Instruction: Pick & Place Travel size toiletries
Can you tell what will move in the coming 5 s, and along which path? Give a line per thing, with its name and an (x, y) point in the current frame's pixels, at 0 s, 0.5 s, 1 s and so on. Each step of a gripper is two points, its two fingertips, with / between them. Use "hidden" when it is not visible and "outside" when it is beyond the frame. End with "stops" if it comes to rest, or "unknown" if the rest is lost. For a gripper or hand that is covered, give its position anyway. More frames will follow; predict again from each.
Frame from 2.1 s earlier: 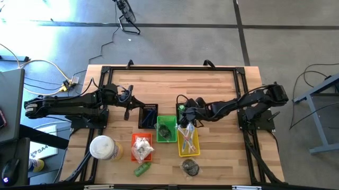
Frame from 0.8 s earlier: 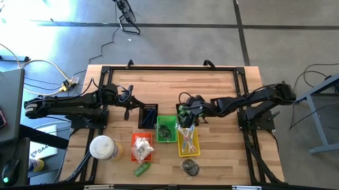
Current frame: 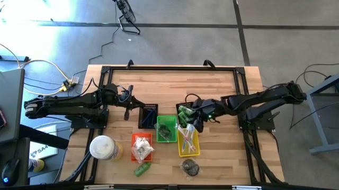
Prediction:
robot's right gripper: (187, 122)/(189, 117) (192, 134)/(194, 130) (199, 145)/(201, 142) (202, 147)/(204, 144) (200, 147)/(202, 144) (198, 144)/(201, 141) (196, 145)/(200, 143) (194, 158)/(197, 156) (197, 161)/(200, 160) (202, 167)/(206, 165) (206, 168)/(209, 165)

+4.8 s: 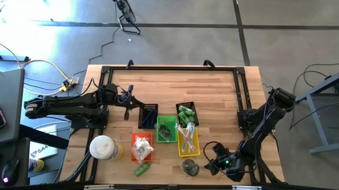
robot's right gripper: (205, 166)/(209, 164) (207, 169)/(211, 166) (207, 168)/(211, 166) (205, 166)/(208, 164) (201, 168)/(205, 166) (198, 171)/(202, 169) (199, 171)/(201, 170) (197, 176)/(197, 176) (192, 170)/(192, 170) (190, 166)/(190, 166) (198, 162)/(198, 162)

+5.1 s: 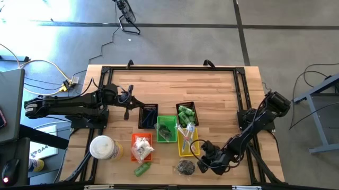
dark item in clear plastic bag: (185, 168) (185, 168) (185, 168) (185, 168) (185, 168) (185, 168) (184, 169) (182, 170) (180, 169) (177, 168) (170, 149)
robot's right gripper: (198, 162)/(199, 162) (197, 164)/(203, 161) (194, 167)/(199, 163) (194, 167)/(199, 164) (193, 167)/(197, 163) (191, 170)/(194, 168) (193, 169)/(193, 169) (190, 169)/(190, 169) (189, 169)/(189, 169) (187, 168)/(187, 168) (179, 150)/(179, 150)

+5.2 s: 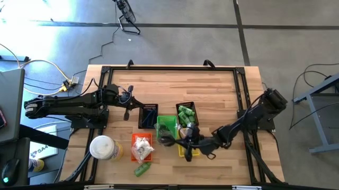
dark item in clear plastic bag: (166, 139) (163, 128) (161, 125) stops
robot's right gripper: (176, 142)/(176, 142) (175, 128)/(175, 128) (171, 126)/(171, 126) (173, 126)/(173, 126) (173, 125)/(173, 125) (171, 129)/(173, 125) (169, 136)/(171, 130) (169, 131)/(170, 128) (170, 126)/(171, 124) (170, 119)/(170, 119) (170, 119)/(170, 119)

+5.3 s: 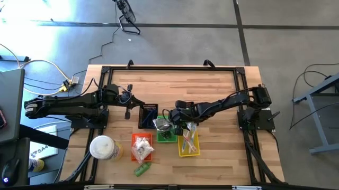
robot's right gripper: (171, 120)/(171, 120) (171, 117)/(171, 117) (173, 119)/(173, 118) (169, 118)/(169, 118) (170, 121)/(170, 121) (172, 128)/(172, 128) (168, 123)/(168, 123) (167, 125)/(167, 125) (177, 119)/(177, 119) (183, 117)/(183, 117) (190, 115)/(190, 115)

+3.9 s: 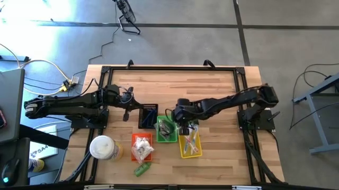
robot's left gripper: (144, 107)/(144, 107) (144, 107)/(144, 107) (144, 107)/(144, 107) (144, 107)/(144, 107) (145, 105)/(145, 105) (144, 111)/(144, 111) (147, 119)/(147, 119) (150, 136)/(150, 136) (150, 150)/(150, 150) (146, 163)/(146, 163) (146, 160)/(146, 160)
robot's right gripper: (175, 120)/(175, 120) (183, 117)/(183, 117) (189, 116)/(189, 116) (194, 111)/(194, 111) (191, 110)/(191, 110) (191, 113)/(191, 113) (191, 115)/(191, 115) stops

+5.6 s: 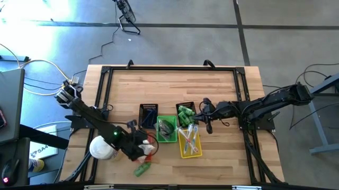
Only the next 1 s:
robot's left gripper: (146, 137)/(146, 137) (146, 133)/(146, 133) (148, 129)/(148, 129)

